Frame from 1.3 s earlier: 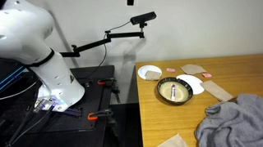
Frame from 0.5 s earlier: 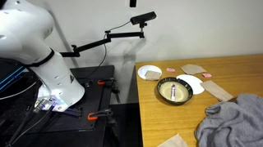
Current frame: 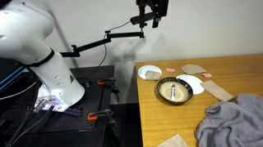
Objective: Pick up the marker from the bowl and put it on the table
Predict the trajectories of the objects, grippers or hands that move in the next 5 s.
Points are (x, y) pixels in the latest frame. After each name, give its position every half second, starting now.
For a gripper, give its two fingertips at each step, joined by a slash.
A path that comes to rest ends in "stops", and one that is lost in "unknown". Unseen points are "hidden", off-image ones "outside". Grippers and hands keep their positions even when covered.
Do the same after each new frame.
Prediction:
gripper: (155, 27)/(143, 19) (177, 46)/(162, 40) (176, 65)/(162, 57) (177, 65)/(163, 57) (182, 69)/(166, 63) (180, 75)/(162, 71) (180, 83)/(164, 81) (180, 86)/(165, 84) (180, 89)/(164, 87) (178, 91)/(165, 89) (178, 92)/(167, 91)

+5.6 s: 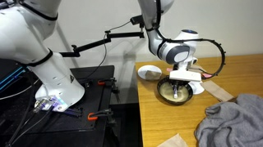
purple and white marker: (175, 90) (180, 85) (184, 81) (183, 86) (177, 97) (173, 107) (172, 112) (174, 115) (178, 118) (179, 120) (180, 122)
gripper: (177, 89)/(174, 89) (185, 78)/(181, 78) (193, 73)/(189, 73) (186, 85)/(183, 83) (180, 97)/(178, 94) (175, 109)/(174, 107) (175, 113)/(174, 110) (177, 117)/(175, 114) (182, 120)/(180, 117) (183, 122)/(181, 118) (187, 124)/(181, 116)

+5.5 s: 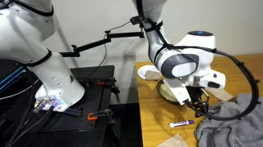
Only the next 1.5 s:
gripper: (197, 116)/(185, 102) (203, 95)/(188, 83) (204, 70)/(187, 61) (202, 64)/(185, 57)

